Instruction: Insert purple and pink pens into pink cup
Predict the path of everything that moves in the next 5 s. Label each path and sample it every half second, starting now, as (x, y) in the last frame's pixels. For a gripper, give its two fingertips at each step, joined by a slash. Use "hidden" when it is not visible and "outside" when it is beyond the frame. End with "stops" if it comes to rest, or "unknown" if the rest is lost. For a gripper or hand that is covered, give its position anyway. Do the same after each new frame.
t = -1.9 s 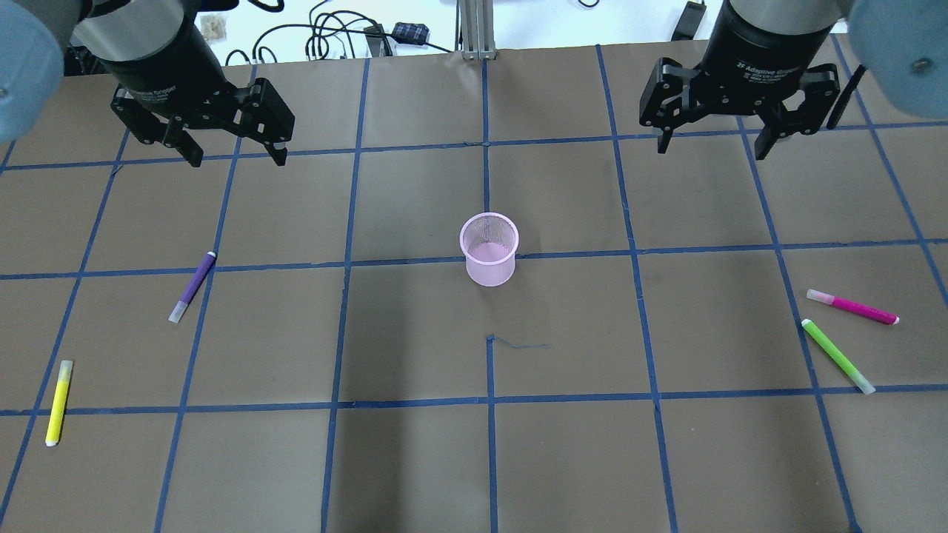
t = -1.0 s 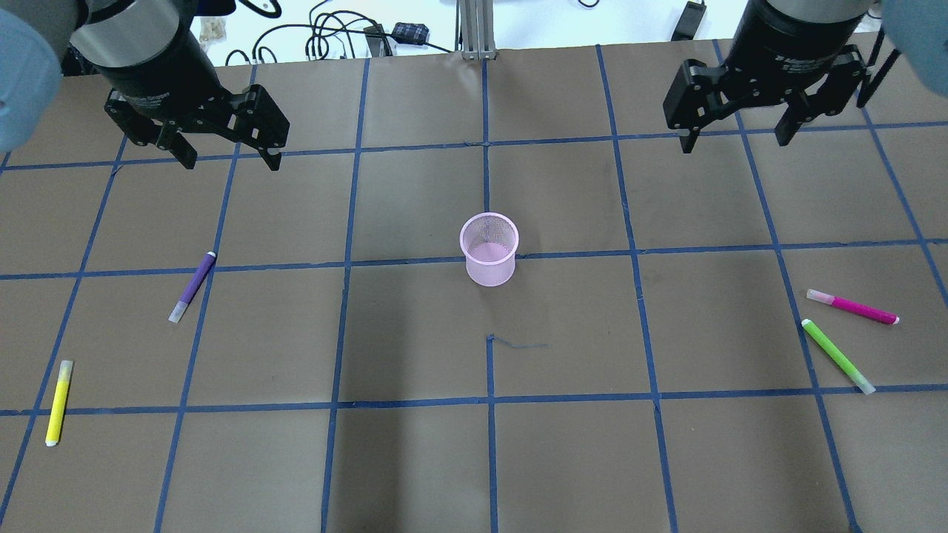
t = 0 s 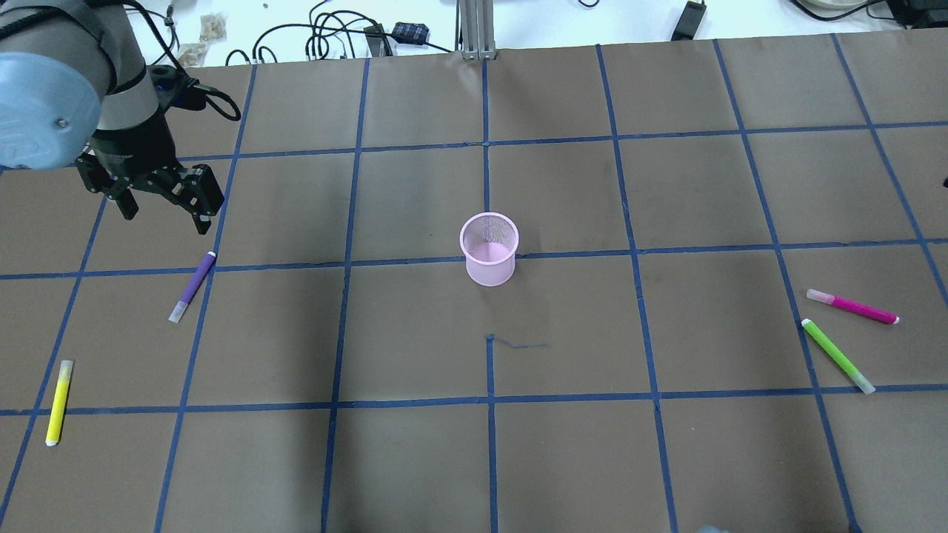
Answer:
pink pen: (853, 306) (853, 306) (853, 306) (853, 306) (853, 306) (853, 306) (855, 303) (854, 298) (832, 249) (798, 207) (699, 208)
robot's left gripper: (137, 219)/(203, 232) (149, 229)/(204, 243) (163, 234)/(212, 249) (165, 243)/(213, 255) (181, 253)/(228, 261) (184, 255)/(229, 263) (191, 259)/(224, 265) (194, 259)/(223, 264) (201, 262)/(218, 264) (205, 259)/(214, 261) (202, 252)/(211, 254)
robot's right gripper: outside outside outside (923, 318)/(920, 266) (908, 324)/(905, 278) (903, 320)/(901, 283) (901, 311)/(900, 292) (907, 305)/(906, 295) (933, 262)/(933, 251) (839, 201)/(840, 190) (700, 170)/(701, 158)

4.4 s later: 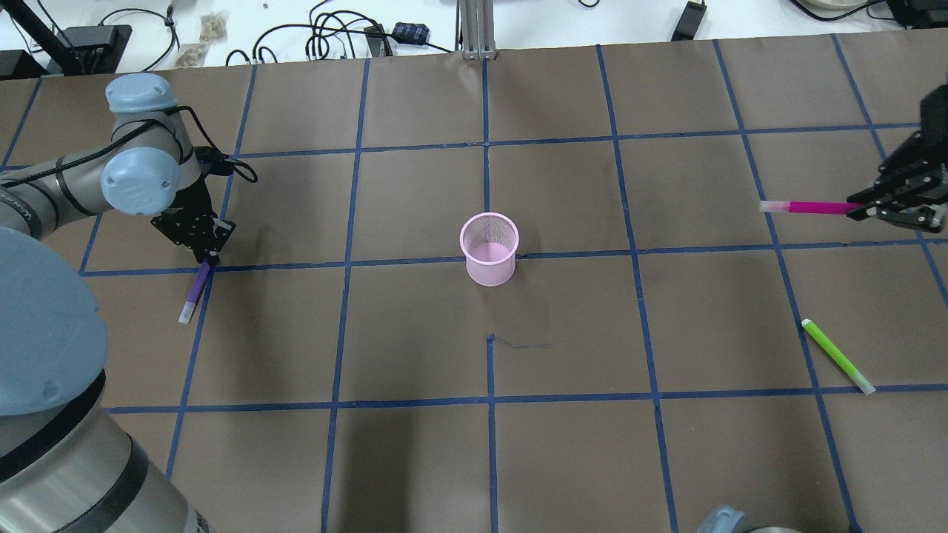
purple pen: (195, 289) (195, 284) (195, 279) (194, 274) (198, 273) (199, 271) (209, 264) (271, 220) (348, 170) (412, 169) (442, 189)
pink pen: (813, 207) (714, 208) (615, 208) (516, 209) (512, 228) (498, 246) stops
robot's left gripper: (205, 261)/(215, 263) (203, 253)/(212, 255) (201, 250)/(210, 252) (202, 248)/(211, 249) (207, 245)/(216, 246) (207, 244)/(216, 246) (213, 238)/(222, 239) (270, 194)/(278, 194) (344, 132)/(355, 132) (414, 124)/(425, 122) (446, 152)/(457, 150)
robot's right gripper: (863, 208)/(863, 197) (718, 174)/(720, 163) (597, 168)/(598, 157) (545, 197)/(547, 187) (546, 217)/(547, 207) (541, 220)/(542, 190) (552, 168)/(559, 108) (644, 98)/(680, 33) (641, 118)/(714, 78) (647, 123)/(730, 106) (653, 134)/(737, 124)

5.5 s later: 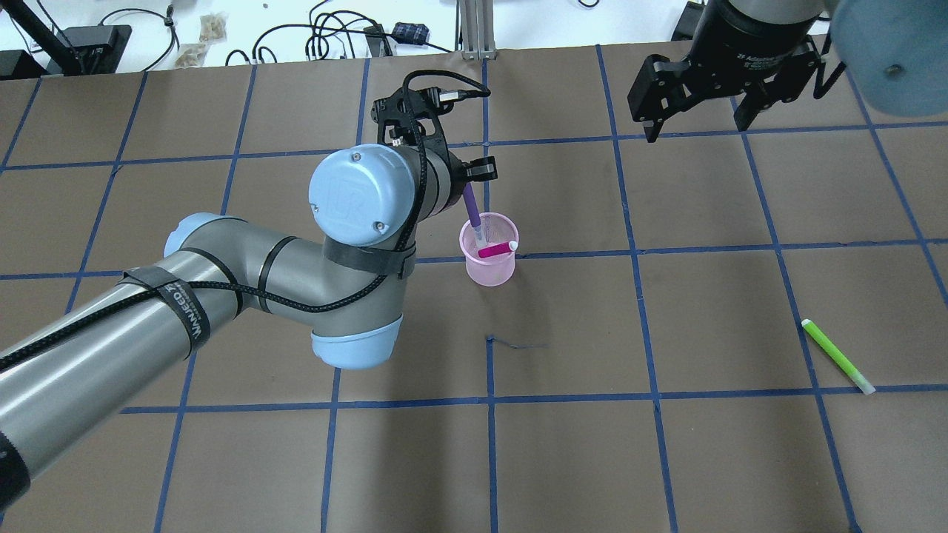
purple pen: (474, 210) (476, 216) (477, 218) (477, 220) (478, 226) (482, 234) stops
robot's left gripper: (458, 173)/(469, 171) (462, 180)/(472, 178) (463, 181)/(473, 179) (462, 183)/(473, 181) (464, 190)/(474, 188) (461, 194)/(477, 191) (430, 180)/(486, 168) (370, 160)/(432, 151) (275, 172)/(346, 175) (197, 185)/(273, 190) (192, 179)/(268, 181)

